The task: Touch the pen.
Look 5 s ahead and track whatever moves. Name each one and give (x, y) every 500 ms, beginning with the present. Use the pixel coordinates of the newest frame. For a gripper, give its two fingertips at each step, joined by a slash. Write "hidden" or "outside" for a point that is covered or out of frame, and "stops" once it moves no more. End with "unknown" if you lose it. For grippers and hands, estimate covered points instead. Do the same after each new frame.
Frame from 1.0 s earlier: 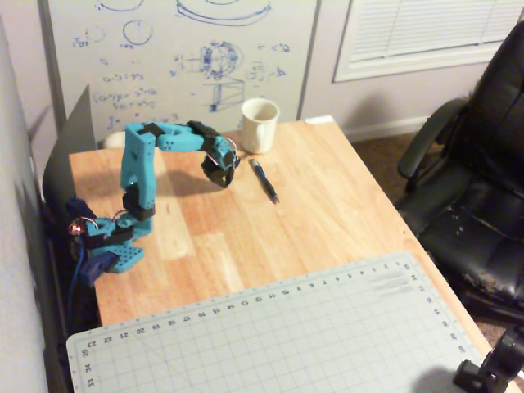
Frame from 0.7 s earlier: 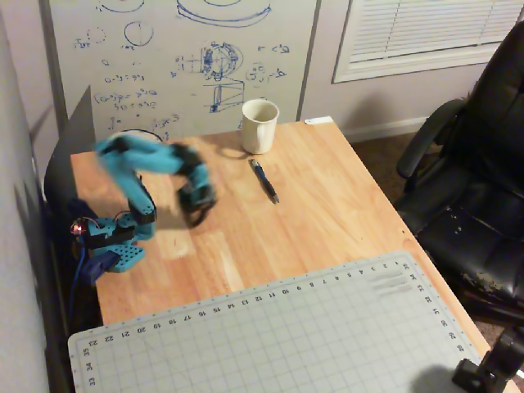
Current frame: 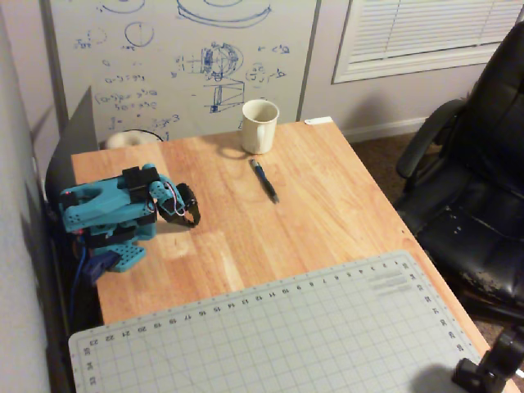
blue and black pen: (264, 181) (264, 181) (264, 181) (264, 181) (264, 181) (264, 181) (273, 184) (278, 189) (282, 192) stops
gripper: (193, 227)/(197, 224) (187, 222)/(192, 219) (205, 199)/(209, 196) (242, 170)/(246, 167) (261, 181)/(264, 179) (264, 179)/(269, 177) (263, 184)/(267, 182) (263, 185)/(267, 183) (266, 189)/(270, 187) (269, 185)/(273, 183) (273, 188)/(277, 186)

